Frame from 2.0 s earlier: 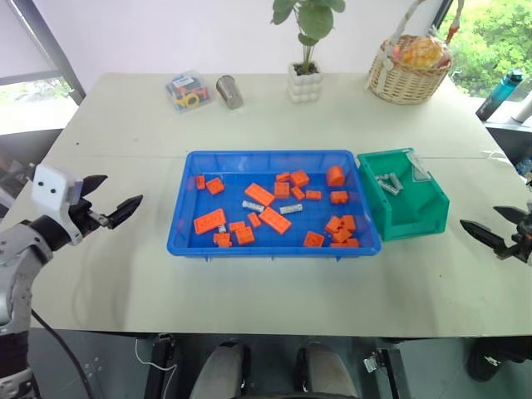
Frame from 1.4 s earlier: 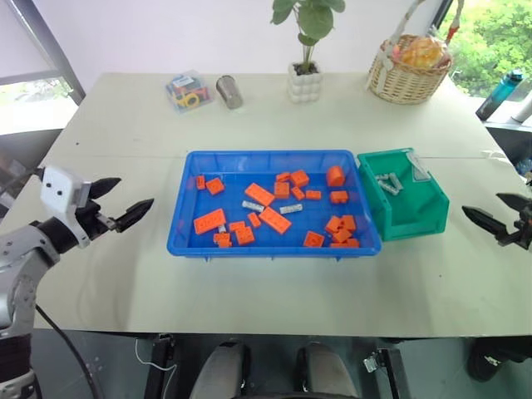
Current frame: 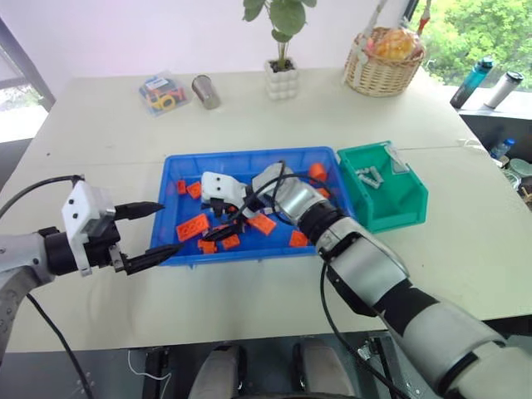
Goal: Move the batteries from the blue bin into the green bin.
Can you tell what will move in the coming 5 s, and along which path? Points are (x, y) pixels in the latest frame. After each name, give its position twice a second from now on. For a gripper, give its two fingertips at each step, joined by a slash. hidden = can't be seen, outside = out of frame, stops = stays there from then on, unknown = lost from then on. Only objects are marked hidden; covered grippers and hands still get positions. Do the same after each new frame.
grey battery: (206, 235) (203, 233) (201, 231) (199, 229) (202, 226) (206, 222) (206, 219) (204, 220) (205, 221) stops
long orange brick: (192, 227) (196, 215) (200, 203) (203, 195) hidden hidden (207, 194) (202, 192) (199, 206) (212, 196) (205, 198)
square orange brick: (195, 190) hidden hidden hidden hidden hidden hidden hidden (224, 179) (224, 179) hidden
small orange brick: (220, 229) (218, 230) (216, 231) (214, 232) hidden hidden (205, 231) stops
left gripper: (165, 206)/(184, 245) (166, 201)/(185, 240) (167, 195)/(185, 234) (168, 192)/(186, 232) (169, 195)/(185, 236) (170, 198)/(184, 240) (172, 198)/(185, 241) (173, 192)/(187, 234) stops
right gripper: (203, 239)/(202, 208) (202, 227)/(204, 199) (200, 215)/(206, 191) (197, 211)/(205, 186) (196, 220)/(202, 195) (195, 229)/(199, 203) (196, 228)/(205, 201) (199, 227)/(205, 207) (206, 227)/(205, 214) (205, 228)/(210, 215) (207, 221)/(214, 213)

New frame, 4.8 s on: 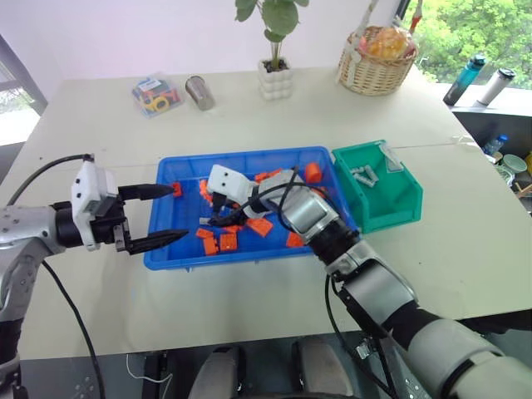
grey battery: (209, 221) (209, 221) (210, 219) (294, 177) (378, 184) (398, 205) (399, 206) (400, 206) hidden hidden (394, 202)
grey battery: hidden hidden hidden (254, 199) (252, 199) (249, 200) (246, 202) (244, 205) (240, 207) stops
long orange brick: (211, 194) (195, 204) (196, 204) (203, 202) (206, 201) (203, 201) (203, 201) (204, 201) (201, 202) stops
long orange brick: (258, 224) (258, 224) (259, 223) (266, 221) (267, 219) (265, 220) (266, 221) (267, 222) (264, 222) stops
small orange brick: (231, 227) (231, 227) hidden (246, 222) (244, 221) (241, 221) (241, 220) (242, 219) (239, 219) stops
left gripper: (175, 190)/(190, 231) (175, 190)/(190, 231) (176, 190)/(190, 231) (183, 185)/(197, 227) (191, 177)/(204, 218) (194, 173)/(206, 214) (194, 171)/(207, 213) (194, 169)/(208, 212) (195, 168)/(209, 209) (196, 170)/(209, 211) (194, 176)/(207, 217)
right gripper: (208, 223)/(213, 214) (207, 219)/(216, 211) (212, 221)/(216, 213) (293, 181)/(298, 174) (364, 162)/(383, 150) (342, 150)/(365, 136) (302, 176)/(314, 163) (261, 202)/(264, 189) (245, 202)/(250, 189) (240, 200)/(252, 187) (231, 212)/(241, 201)

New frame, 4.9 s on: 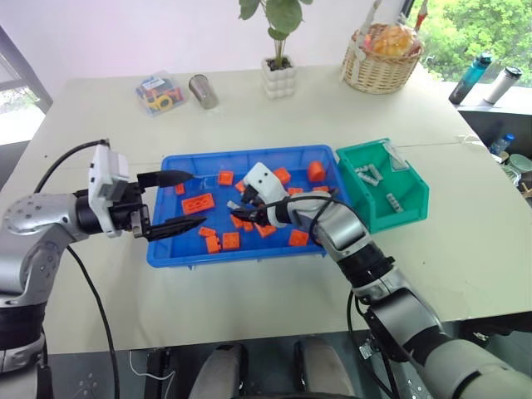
grey battery: (237, 207) (235, 209) (234, 211) (233, 213) (233, 214) (234, 214) (291, 190) (375, 172) (375, 197) hidden hidden
grey battery: hidden hidden hidden hidden hidden hidden hidden (279, 207) (278, 206) (278, 207) (280, 190)
left gripper: (194, 176)/(207, 218) (193, 173)/(207, 215) (192, 170)/(206, 211) (192, 170)/(206, 212) (192, 171)/(206, 213) (192, 171)/(206, 214) (195, 177)/(209, 219) (204, 182)/(216, 224) (210, 179)/(221, 221) (207, 178)/(219, 221) (202, 176)/(216, 219)
right gripper: (230, 213)/(242, 200) (233, 211)/(238, 202) (236, 209)/(239, 203) (235, 213)/(240, 204) (233, 217)/(242, 206) (235, 218)/(242, 207) (292, 196)/(297, 188) (373, 159)/(388, 149) (330, 174)/(344, 155) (282, 204)/(283, 182) (278, 196)/(277, 182)

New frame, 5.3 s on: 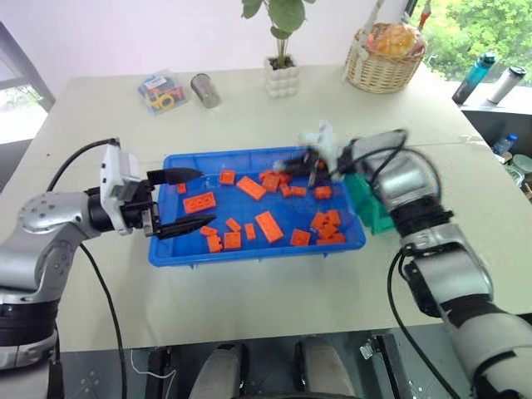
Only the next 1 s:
grey battery: (283, 165) (388, 170) (388, 197)
left gripper: (203, 173)/(217, 216) (196, 165)/(210, 204) (162, 159)/(178, 197)
right gripper: (280, 170)/(283, 162) (382, 175)/(392, 166) (404, 219)/(420, 193)

